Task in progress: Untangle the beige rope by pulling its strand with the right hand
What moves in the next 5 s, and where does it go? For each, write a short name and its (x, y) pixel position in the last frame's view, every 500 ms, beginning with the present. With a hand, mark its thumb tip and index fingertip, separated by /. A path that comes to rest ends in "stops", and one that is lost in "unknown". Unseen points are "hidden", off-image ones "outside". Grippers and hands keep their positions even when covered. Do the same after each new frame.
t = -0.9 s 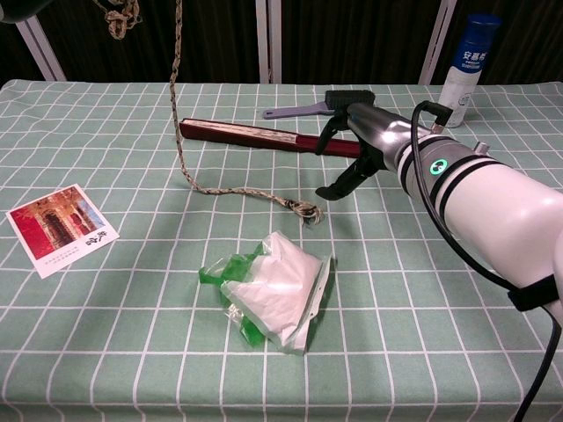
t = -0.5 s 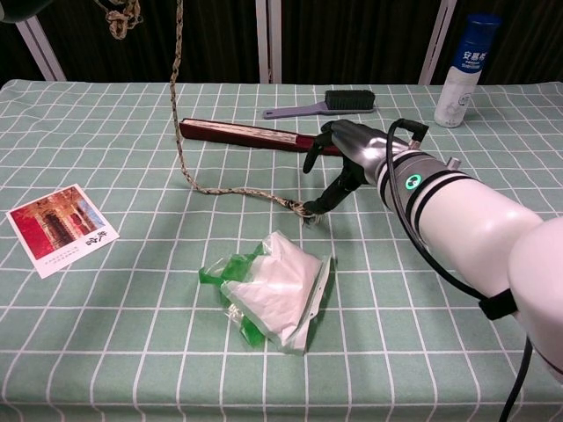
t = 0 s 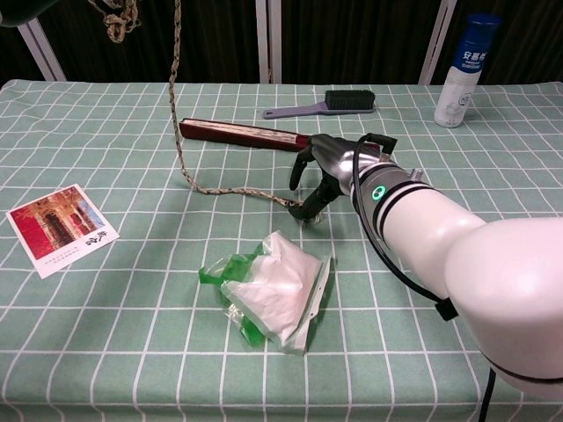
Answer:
beige braided rope: (174, 105) (172, 103) (172, 102) (175, 107) (213, 91) (222, 50) (264, 42) (292, 44) (231, 26) hidden (503, 19)
right robot hand: (290, 209)/(292, 188) (290, 214)/(293, 198) (293, 211)/(297, 200) (302, 186)/(305, 178) (329, 89)/(330, 78) outside outside outside outside outside (508, 30)/(509, 14)
left robot hand: outside outside outside outside outside outside (262, 37)/(248, 12) (277, 20)/(259, 4) outside outside outside

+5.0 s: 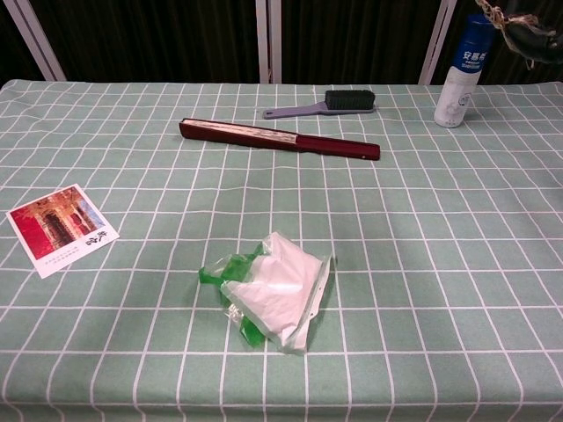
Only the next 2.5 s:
beige braided rope: (503, 19) (427, 27) (256, 14) (208, 18) (214, 22) (209, 23)
right robot hand: (508, 30)/(509, 14) (513, 41)/(516, 25) outside outside outside outside

